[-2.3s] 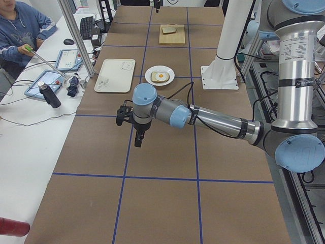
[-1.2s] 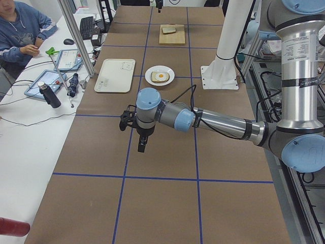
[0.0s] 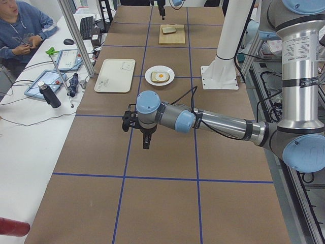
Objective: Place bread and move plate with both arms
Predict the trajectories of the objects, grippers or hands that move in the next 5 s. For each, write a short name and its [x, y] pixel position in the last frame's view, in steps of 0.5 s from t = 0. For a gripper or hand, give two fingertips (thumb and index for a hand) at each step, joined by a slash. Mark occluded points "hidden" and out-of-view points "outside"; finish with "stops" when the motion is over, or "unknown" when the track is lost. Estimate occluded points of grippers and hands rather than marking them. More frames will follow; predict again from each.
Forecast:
plain bread slice: [169, 30] [169, 30] [169, 30] [169, 30] [169, 30] [169, 30] [169, 30] [168, 30] [168, 30] [167, 31] [163, 39]
hand on the left: [29, 46]/[30, 49] [26, 46]/[27, 50] [29, 49]/[30, 52] [33, 52]/[34, 55] [33, 54]/[35, 56] [32, 53]/[34, 56] [32, 53]/[33, 56] stops
hand on the right: [28, 41]/[30, 47] [28, 42]/[27, 47] [30, 44]/[29, 50] [33, 47]/[34, 52] [34, 48]/[35, 53] [33, 48]/[34, 53] [32, 48]/[33, 53] stops
robot's right gripper: [163, 19]/[161, 14] [164, 25]/[161, 21] [164, 27]/[162, 23] [165, 27]/[163, 24] [165, 28]/[164, 25] [166, 28]/[164, 25] [166, 28]/[165, 26] [166, 27]/[165, 27] [165, 26]/[165, 26] [163, 24]/[163, 24] [156, 24]/[156, 24]

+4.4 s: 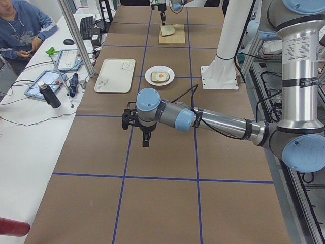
plain bread slice: [167, 30] [164, 38] [161, 45] [159, 53] [162, 63] [165, 72] [164, 72] [162, 72] stops
robot's right gripper: [164, 24]/[164, 24] [157, 24]/[157, 24] [152, 32]/[152, 32] [155, 49]/[155, 49] [158, 62]/[158, 61] [160, 65]/[160, 65] [160, 66]/[160, 66] [157, 66]/[157, 65] stops

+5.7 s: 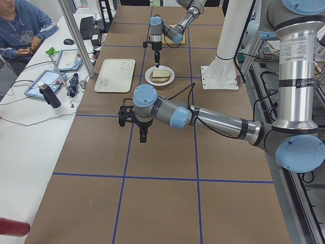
robot's left gripper: [143, 140]/[145, 123] [145, 116]/[143, 101] [151, 97]/[149, 84] [159, 90]/[156, 79] [160, 90]/[157, 80] [162, 89]/[160, 81] [163, 89]/[162, 83] [165, 88]/[164, 82] [165, 86]/[165, 81] stops
robot's right gripper: [156, 67]/[157, 65] [151, 57]/[153, 54] [148, 43]/[149, 40] [150, 33]/[151, 28] [152, 31]/[153, 27] stops

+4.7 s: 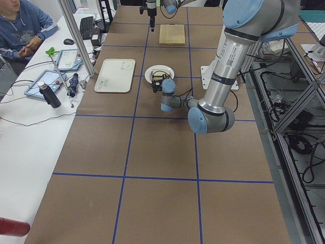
plain bread slice: [160, 74] [161, 73] [159, 71] [153, 67] [144, 62] [133, 60] [122, 67] [117, 70] stops
round white plate: [159, 75] [159, 74] [158, 72] [152, 68] [144, 64] [133, 63] [122, 70] [117, 73] stops
toast with fried egg: [160, 76] [160, 76] [158, 74] [153, 70] [144, 66] [133, 64] [122, 70] [118, 73] stops
robot's left gripper: [165, 84]/[165, 81] [165, 83]/[165, 82] [164, 81]/[164, 80] [160, 76]/[160, 75] [152, 68]/[151, 68] [142, 68]/[141, 67] [131, 73]/[131, 72] [129, 74]/[128, 74] [128, 73]/[128, 73] [128, 73]/[126, 71] [133, 76]/[126, 67]
robot's right gripper: [153, 31]/[153, 26] [153, 31]/[153, 26] [153, 30]/[154, 26] [153, 30]/[154, 26] [154, 28]/[155, 24] [156, 26]/[157, 22] stops

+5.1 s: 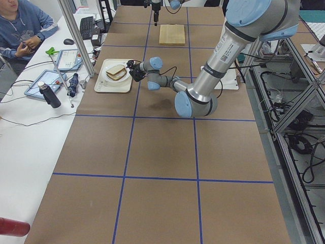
robot's left gripper: [135, 78]/[128, 68] [140, 92]/[135, 80] [131, 118]/[130, 105] [120, 146]/[126, 134] [130, 151]/[136, 137] [142, 160]/[148, 145] [144, 163]/[150, 148] [145, 161]/[150, 146] [143, 163]/[149, 148] stops
robot's right gripper: [156, 25]/[157, 20] [155, 24]/[157, 20] [154, 23]/[156, 18] [153, 20]/[154, 15] [157, 16]/[157, 11] [158, 16]/[158, 11] [158, 14]/[157, 9] [161, 13]/[160, 8] stops

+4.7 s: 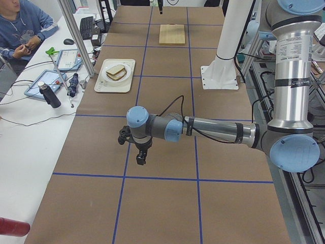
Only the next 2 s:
robot's left gripper: [144, 163]/[149, 147] [141, 161]/[147, 146] [137, 156]/[143, 141] [135, 154]/[141, 139] [135, 154]/[141, 139]

